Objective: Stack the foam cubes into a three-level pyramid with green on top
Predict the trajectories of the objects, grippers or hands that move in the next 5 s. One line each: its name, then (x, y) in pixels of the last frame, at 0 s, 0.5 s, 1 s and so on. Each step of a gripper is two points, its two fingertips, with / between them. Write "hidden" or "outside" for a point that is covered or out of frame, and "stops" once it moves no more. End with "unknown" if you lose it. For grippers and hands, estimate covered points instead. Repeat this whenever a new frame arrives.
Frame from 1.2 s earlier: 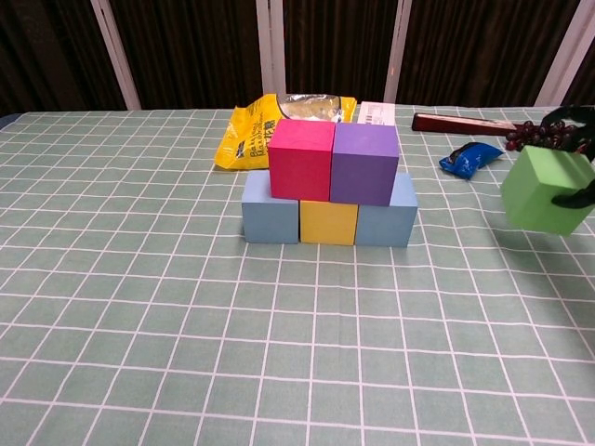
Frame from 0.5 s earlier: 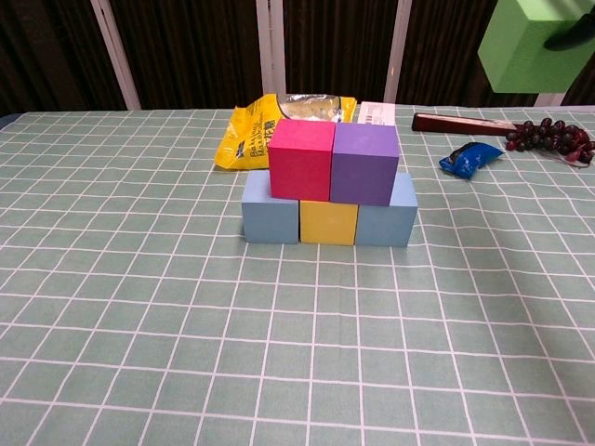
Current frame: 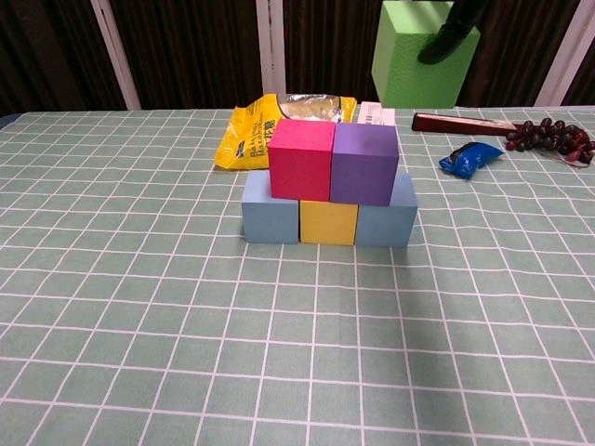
green foam cube: (423, 55) (376, 58) (369, 68) (343, 80) (326, 95) (328, 98) (330, 101) (332, 104) (336, 99) stops
black robot gripper: (421, 59)/(423, 33) (370, 65)/(377, 39) (363, 72)/(369, 47) (336, 81)/(350, 57) (320, 97)/(336, 72) (322, 100)/(339, 74) (323, 103)/(340, 78) (324, 106)/(341, 81) (329, 102)/(345, 77) stops

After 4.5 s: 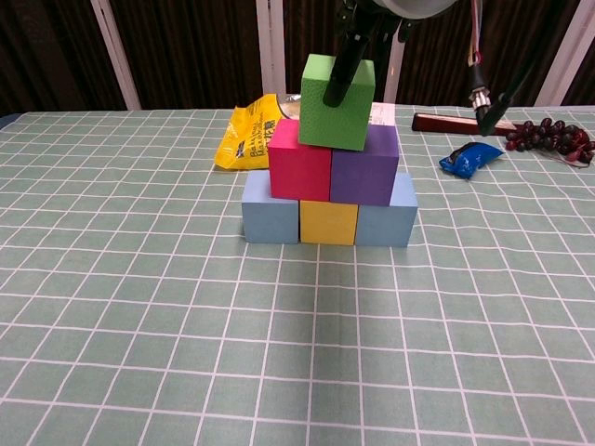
black robot gripper: (330, 104)/(346, 79) (331, 106)/(347, 81) (329, 111)/(345, 85) (326, 111)/(343, 85) (326, 109)/(343, 83) (327, 110)/(344, 84) (326, 111)/(343, 85) (322, 123)/(344, 79) (331, 122)/(359, 64) (440, 111)/(461, 58) (568, 121)/(583, 70)

